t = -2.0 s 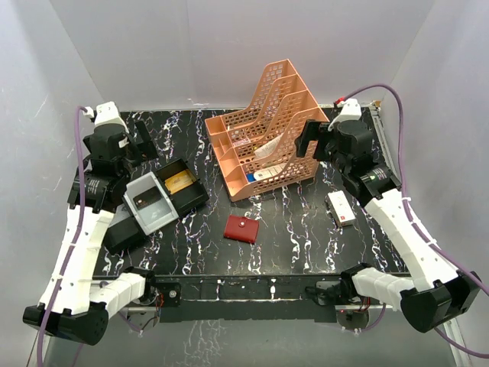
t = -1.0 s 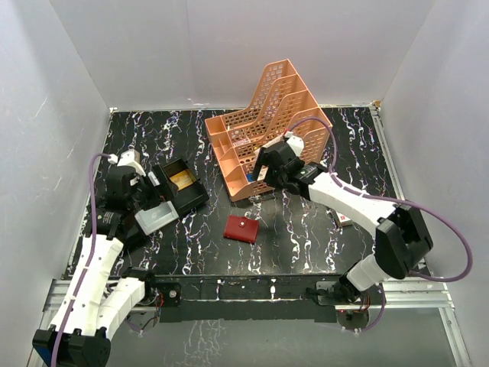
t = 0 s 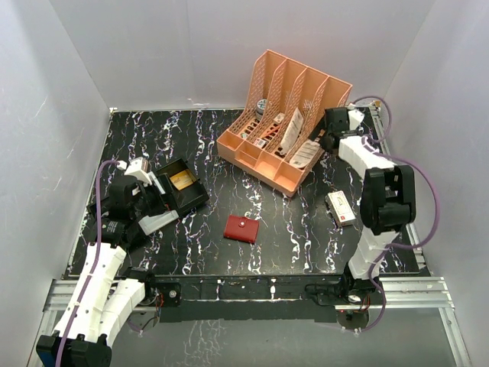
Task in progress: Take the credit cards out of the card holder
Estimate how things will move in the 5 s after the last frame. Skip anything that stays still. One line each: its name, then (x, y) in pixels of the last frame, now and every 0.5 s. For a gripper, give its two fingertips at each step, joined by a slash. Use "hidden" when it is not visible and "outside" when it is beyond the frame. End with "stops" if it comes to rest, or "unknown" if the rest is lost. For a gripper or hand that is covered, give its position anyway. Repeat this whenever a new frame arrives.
orange desk organizer: (283, 124) (290, 124) (297, 123) (302, 122) (307, 119) (309, 118) stops
black and grey three-bin tray: (151, 206) (151, 206) (151, 206) (151, 206) (151, 206) (153, 204) (161, 198) (169, 193) (191, 191) (208, 189) (212, 189)
robot's left gripper: (161, 200)/(184, 194) (163, 199)/(186, 194) (163, 200)/(185, 195) (160, 204)/(183, 197) (157, 202)/(180, 194) (156, 201)/(177, 192) (166, 197)/(172, 194) (183, 190)/(188, 189) (209, 188)/(213, 187) (227, 189)/(232, 187) (225, 192)/(240, 188)
robot's right gripper: (317, 139)/(337, 153) (334, 131)/(354, 144) (280, 159)/(300, 165) (301, 166)/(322, 172) (326, 158)/(347, 165) (311, 146)/(331, 155) (290, 179)/(307, 188) (285, 188)/(300, 198) (280, 194)/(296, 203) (277, 205)/(294, 216) (268, 212)/(284, 220)

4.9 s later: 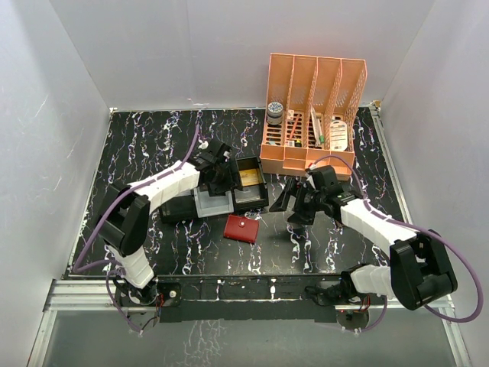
red card holder: (241, 229) (241, 229) (238, 231) (229, 238) stops
robot's left gripper: (226, 193)/(241, 189) (203, 201)/(221, 195) (198, 226)/(214, 218) (203, 238)/(217, 230) (199, 235)/(211, 227) (202, 241)/(214, 232) (207, 242)/(216, 236) (207, 245)/(217, 237) (216, 242)/(224, 237) stops
robot's right gripper: (271, 210)/(287, 219) (251, 220)/(266, 221) (245, 224)/(255, 222) (233, 247)/(243, 243) (225, 232)/(233, 231) (229, 237)/(236, 235) (224, 233)/(234, 231) (227, 234)/(234, 232) (230, 233)/(232, 233) (234, 232)/(234, 232) (243, 235)/(247, 234)

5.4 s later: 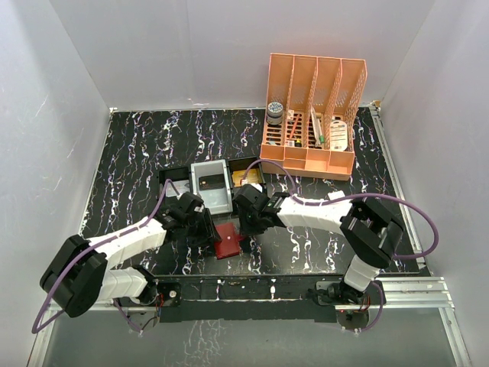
red card holder: (227, 240) (225, 241) (217, 242) (221, 242) (231, 243) (233, 243) stops
robot's left gripper: (212, 242)/(220, 239) (201, 238)/(218, 229) (191, 230)/(206, 217) (198, 237)/(214, 227) (214, 240)/(226, 235) (216, 243)/(227, 238) (224, 236)/(235, 232) (232, 236)/(240, 233) (244, 245)/(252, 242) (245, 249)/(251, 248) (241, 247)/(247, 246)
robot's right gripper: (242, 234)/(246, 234) (243, 237)/(243, 237) (227, 235)/(227, 235) (240, 233)/(240, 233) (259, 240)/(259, 240) (262, 240)/(262, 240) (262, 240)/(262, 240) (261, 240)/(261, 240) (263, 239)/(264, 239) (254, 221)/(256, 221) (243, 237)/(246, 238)

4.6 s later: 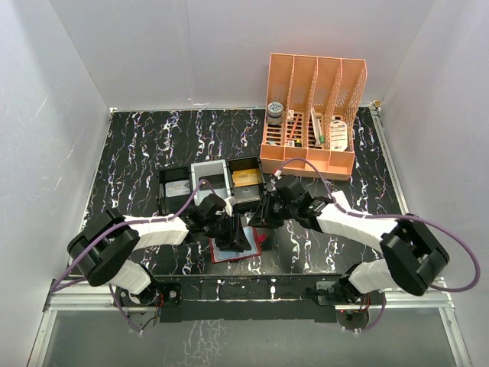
robot's left gripper: (245, 250)/(250, 248) (237, 242)/(243, 241) (199, 244)/(208, 240) (193, 245)/(201, 240) (196, 246)/(205, 240) (213, 239)/(222, 234) (223, 244)/(232, 239) (226, 243)/(235, 238) (229, 244)/(237, 239) (233, 242)/(241, 236) (237, 239)/(244, 233)
robot's right gripper: (250, 224)/(251, 224) (242, 237)/(245, 237) (227, 237)/(240, 235) (216, 241)/(234, 235) (220, 238)/(229, 235) (230, 236)/(234, 236) (230, 235)/(234, 236) (229, 235)/(235, 237) (228, 233)/(237, 236) (233, 226)/(245, 230) (242, 223)/(246, 224)

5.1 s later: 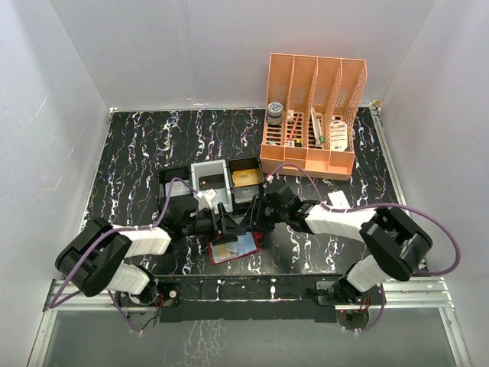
robot's left gripper: (238, 238)/(245, 233) (239, 239)/(246, 234) (205, 233)/(219, 226) (178, 246)/(198, 232) (178, 246)/(198, 232) (179, 245)/(199, 231) (188, 240)/(207, 228) (211, 239)/(223, 233) (227, 243)/(232, 240) (234, 241)/(239, 238) (247, 235)/(254, 232)
robot's right gripper: (240, 226)/(245, 228) (239, 229)/(243, 230) (246, 220)/(258, 222) (218, 227)/(235, 224) (216, 240)/(232, 234) (217, 239)/(229, 234) (221, 235)/(233, 232) (223, 232)/(234, 232) (223, 232)/(233, 232) (224, 226)/(238, 228) (243, 203)/(259, 208)

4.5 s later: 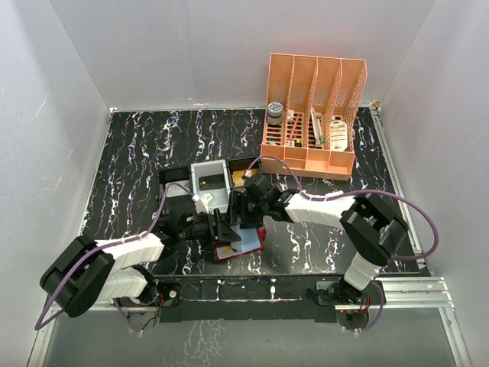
robot's left gripper: (234, 241)/(240, 238) (248, 235)/(254, 232) (226, 229)/(235, 227) (218, 240)/(227, 236) (221, 239)/(228, 237) (225, 240)/(228, 239) (222, 241)/(229, 240) (222, 242)/(228, 241) (223, 243)/(226, 242) (221, 243)/(223, 243) (221, 245)/(222, 245)
robot's right gripper: (224, 225)/(239, 227) (244, 204)/(260, 208) (239, 217)/(248, 220) (234, 227)/(240, 229) (233, 229)/(236, 230) (233, 230)/(237, 231) (236, 226)/(242, 227) (235, 236)/(239, 237) (236, 239)/(237, 239) (238, 240)/(238, 240) (241, 243)/(241, 243)

